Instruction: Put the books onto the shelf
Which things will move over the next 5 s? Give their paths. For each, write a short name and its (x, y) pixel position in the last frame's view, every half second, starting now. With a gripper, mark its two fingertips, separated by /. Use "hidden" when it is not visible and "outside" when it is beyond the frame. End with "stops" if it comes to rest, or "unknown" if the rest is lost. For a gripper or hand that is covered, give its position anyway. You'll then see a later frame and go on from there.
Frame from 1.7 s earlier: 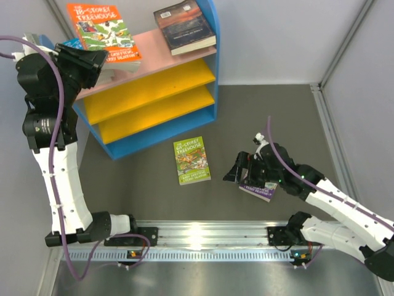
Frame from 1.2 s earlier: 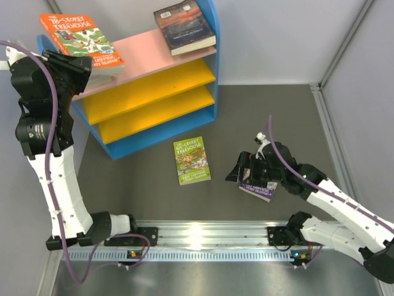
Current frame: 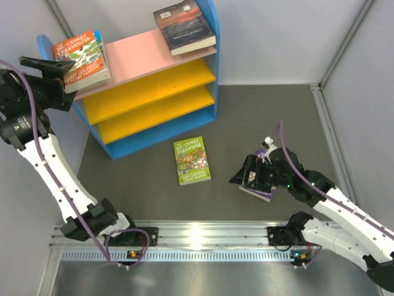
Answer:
green paperback book: (192, 160) (192, 160) (192, 160) (192, 160) (194, 159) (195, 157) (196, 156) (200, 160) (202, 150) (200, 131) (183, 101)
robot's left gripper: (75, 88)/(72, 62) (80, 93)/(76, 66) (84, 91)/(79, 65) (125, 134)/(127, 119) (156, 178)/(171, 164) (167, 183)/(182, 170) (186, 171)/(197, 159) (181, 176)/(191, 163) (193, 161)/(196, 157) (198, 140)/(201, 137) (176, 112)/(177, 109)
robot's right gripper: (231, 180)/(246, 185) (231, 184)/(247, 188) (231, 185)/(246, 189) (221, 178)/(237, 181) (208, 167)/(225, 171) (194, 159)/(210, 166) (199, 157)/(201, 159) (204, 161)/(206, 163) (202, 152)/(204, 156) (204, 134)/(209, 151) (217, 137)/(220, 152)

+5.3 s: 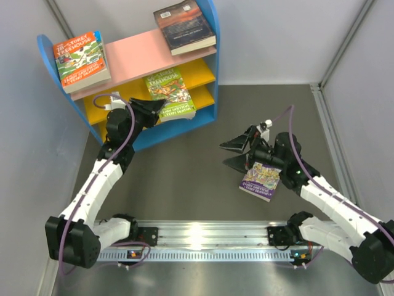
purple paperback book: (263, 175) (263, 175) (263, 175) (263, 175) (263, 175) (263, 175) (259, 174) (259, 171) (253, 162) (251, 155) (247, 148)
robot's left gripper: (164, 104)/(165, 100) (165, 101)/(165, 96) (167, 101)/(167, 81) (155, 112)/(157, 91) (169, 143)/(179, 125) (210, 175)/(229, 167) (239, 173)/(256, 166) (242, 175)/(256, 166) (233, 179)/(246, 169) (233, 175)/(245, 164) (235, 166)/(239, 161)
robot's right gripper: (220, 145)/(224, 160) (219, 145)/(223, 160) (212, 133)/(216, 146) (209, 134)/(213, 147) (247, 132)/(263, 145) (269, 176)/(288, 189) (264, 180)/(277, 192) (265, 181)/(266, 182) (258, 164)/(260, 166) (255, 157)/(256, 159) (251, 153)/(252, 155)

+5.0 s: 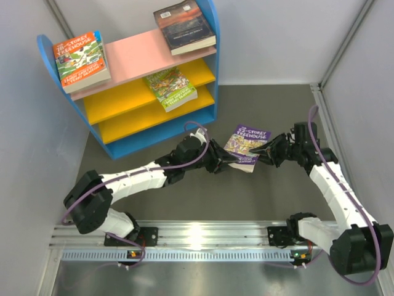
green paperback book: (170, 87) (170, 87) (170, 87) (170, 87) (169, 86) (166, 80) stops
purple paperback book: (246, 147) (245, 146) (210, 124) (195, 117) (180, 110) (165, 99) (154, 93) (156, 87) (159, 82) (161, 80) (163, 81)
robot's left gripper: (235, 165)/(239, 160) (235, 158)/(238, 155) (201, 146)/(204, 144) (179, 137)/(181, 135) (176, 130)/(179, 128) (166, 119)/(167, 116) (155, 110)/(156, 106) (156, 99)/(156, 95) (164, 90)/(164, 86) (170, 98)/(168, 78) (175, 99)/(173, 77)
robot's right gripper: (251, 153)/(252, 155) (245, 141)/(251, 160) (242, 143)/(249, 162) (241, 145)/(248, 164) (239, 149)/(247, 167) (239, 149)/(247, 167) (237, 151)/(246, 168) stops

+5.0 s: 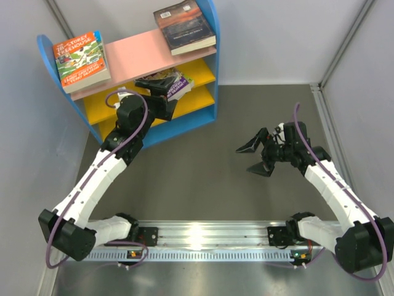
orange paperback book: (81, 61) (81, 61) (81, 61) (81, 61) (81, 61) (82, 57) (84, 52) stops
green paperback book: (166, 80) (166, 80) (166, 80) (166, 80) (166, 80) (166, 75) (166, 68) stops
purple paperback book: (163, 81) (163, 82) (163, 82) (163, 83) (163, 83) (165, 76) (168, 68) stops
blue, pink and yellow bookshelf: (142, 83) (142, 83) (142, 83) (142, 83) (142, 83) (142, 79) (142, 74) stops
dark paperback book: (185, 27) (185, 27) (185, 27) (185, 27) (185, 27) (184, 22) (182, 17) stops
blue paperback book: (84, 62) (84, 62) (84, 62) (84, 62) (84, 62) (85, 58) (87, 53) stops
robot's left gripper: (176, 100)/(174, 78) (160, 107)/(162, 93) (152, 102)/(152, 102) (144, 102)/(144, 102) (145, 104)/(145, 104) (154, 95)/(154, 95) (166, 90)/(166, 90) (145, 111)/(155, 99) (125, 150)/(144, 137) (128, 161)/(149, 159) (129, 153)/(149, 150)
robot's right gripper: (237, 152)/(247, 169) (237, 152)/(247, 169) (237, 153)/(247, 169) (237, 156)/(248, 172) (237, 159)/(250, 174) (237, 160)/(250, 175) (238, 158)/(251, 173) (239, 150)/(252, 164) (248, 133)/(260, 140) (269, 146)/(282, 149) (289, 143)/(306, 151)

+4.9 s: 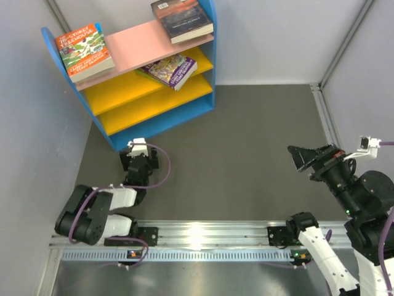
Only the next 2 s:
robot's left gripper: (130, 157)/(150, 154) (126, 147)/(146, 144) stops
robot's right gripper: (290, 144)/(306, 151) (273, 142)/(294, 148) (265, 160)/(286, 155) (277, 139)/(298, 139) (274, 140)/(295, 139)

